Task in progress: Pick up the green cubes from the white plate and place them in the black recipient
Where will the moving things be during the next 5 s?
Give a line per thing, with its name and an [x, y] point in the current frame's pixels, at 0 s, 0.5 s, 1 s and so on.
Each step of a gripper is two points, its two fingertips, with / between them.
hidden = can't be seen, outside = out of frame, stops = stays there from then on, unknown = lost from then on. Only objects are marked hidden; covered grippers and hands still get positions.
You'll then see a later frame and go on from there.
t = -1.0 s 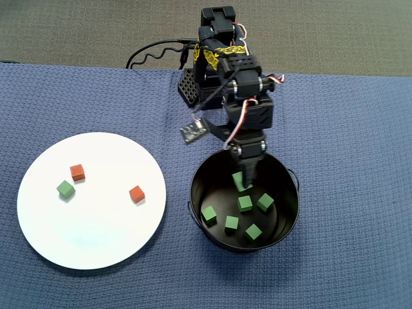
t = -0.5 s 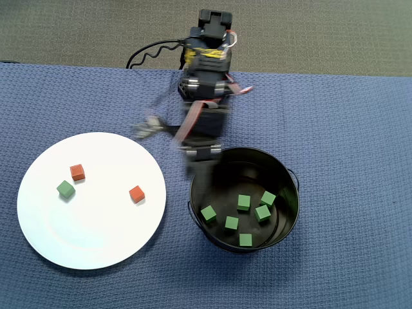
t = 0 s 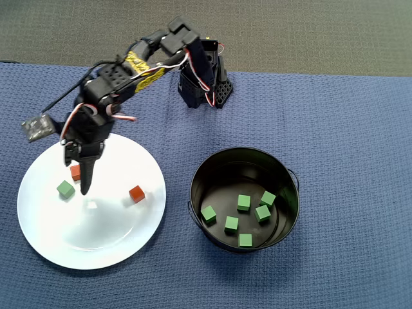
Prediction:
green cube: [66, 189] [66, 189] [66, 189] [66, 189] [66, 189] [65, 189] [64, 187] [66, 185] [84, 178] [125, 171] [217, 172]
gripper: [68, 171]/[79, 191] [52, 179]/[66, 197] [52, 181]/[66, 198] [49, 184]/[62, 199] [50, 185]/[59, 196] [52, 188]/[58, 195] [57, 187]/[62, 192] [59, 187]/[61, 189] [72, 178]/[73, 180] [116, 177]/[116, 178] [214, 174]/[214, 175]

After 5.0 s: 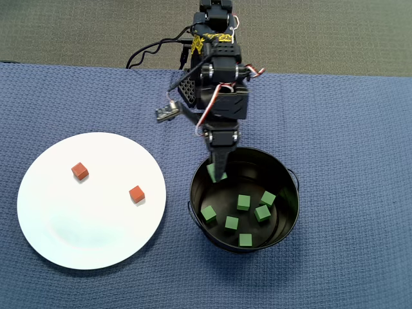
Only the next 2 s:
green cube: [217, 172] [234, 209] [232, 205] stops
green cube: [243, 202] [250, 196] [256, 192] stops
green cube: [231, 224] [230, 232] [230, 237] stops
gripper: [214, 174]/[214, 175] [225, 179]/[228, 187] [194, 141]/[194, 141] [191, 136]/[191, 136] [191, 138]/[191, 138]

